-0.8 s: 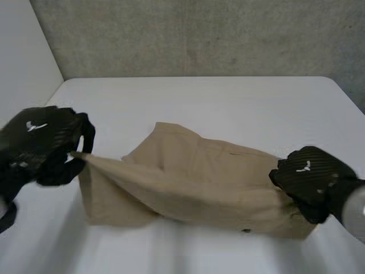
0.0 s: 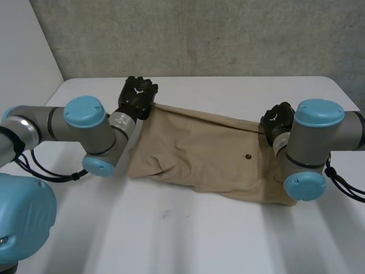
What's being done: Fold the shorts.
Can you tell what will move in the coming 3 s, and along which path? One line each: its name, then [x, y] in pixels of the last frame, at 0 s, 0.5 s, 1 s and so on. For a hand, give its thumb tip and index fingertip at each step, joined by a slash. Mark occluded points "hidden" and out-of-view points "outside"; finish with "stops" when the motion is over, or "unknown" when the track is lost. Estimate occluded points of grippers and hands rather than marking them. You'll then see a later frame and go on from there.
tan shorts: [208, 155] [210, 158] [210, 157] [241, 163] [215, 170] stops
left black-gloved robot hand: [151, 110]/[155, 101] [144, 146]/[153, 112] [139, 176]/[151, 122] [129, 168]/[141, 111] [133, 157]/[145, 100] [169, 171]/[178, 124] [190, 180]/[197, 138]
right black-gloved robot hand: [267, 135]/[263, 127] [275, 176]/[270, 152] [283, 195]/[283, 179] [302, 126]/[296, 116] [211, 161]/[175, 115] [240, 170]/[216, 127] [257, 175]/[241, 134]

